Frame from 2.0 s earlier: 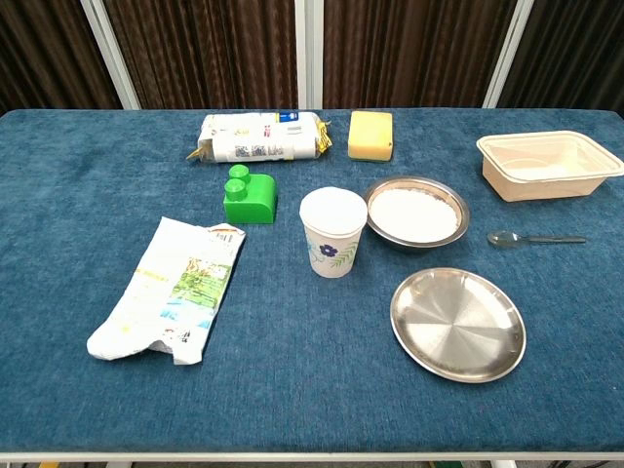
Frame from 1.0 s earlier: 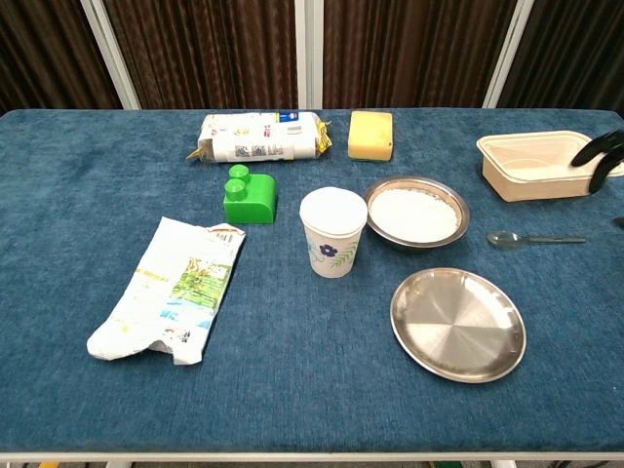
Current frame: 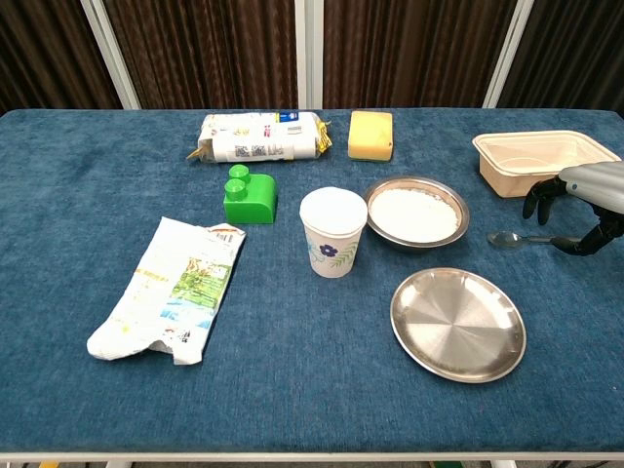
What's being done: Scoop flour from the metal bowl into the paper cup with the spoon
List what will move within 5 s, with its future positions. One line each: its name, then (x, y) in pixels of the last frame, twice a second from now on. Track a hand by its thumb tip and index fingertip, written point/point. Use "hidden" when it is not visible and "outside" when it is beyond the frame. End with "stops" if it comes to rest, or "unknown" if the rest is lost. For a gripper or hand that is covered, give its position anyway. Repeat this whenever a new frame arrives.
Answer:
clear plastic spoon: (532, 239) (532, 239) (534, 242) (535, 243) (534, 246) (534, 247) (544, 239) (536, 191) (477, 182) (435, 203) (427, 203)
silver and black robot hand: (553, 241)/(542, 222) (558, 253)/(552, 234) (562, 253)/(559, 236) (554, 248)/(557, 240) (555, 256)/(559, 246) (552, 255)/(559, 247) (564, 245)/(572, 239) (560, 192)/(567, 183) (502, 175)/(506, 166) (460, 191)/(458, 185) (447, 196)/(445, 189)

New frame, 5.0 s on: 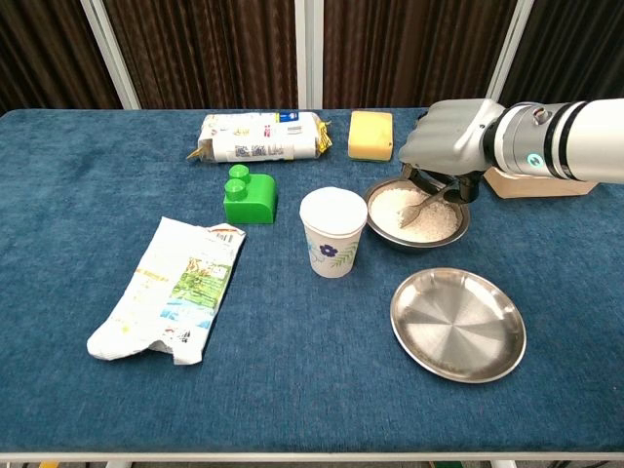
clear plastic spoon: (427, 203) (441, 194) (444, 178) (393, 169) (358, 175) (346, 176) (340, 175) (346, 178) (384, 183) (468, 234) (464, 300)
silver and black robot hand: (447, 196)/(445, 189) (466, 190)/(471, 181) (463, 179)/(470, 171) (415, 166)/(421, 157) (384, 158)/(378, 151) (361, 152)/(353, 147) (351, 152)/(342, 147) (363, 154)/(354, 149) (417, 166)/(410, 158) (492, 238)/(500, 224) (489, 305)/(469, 276)

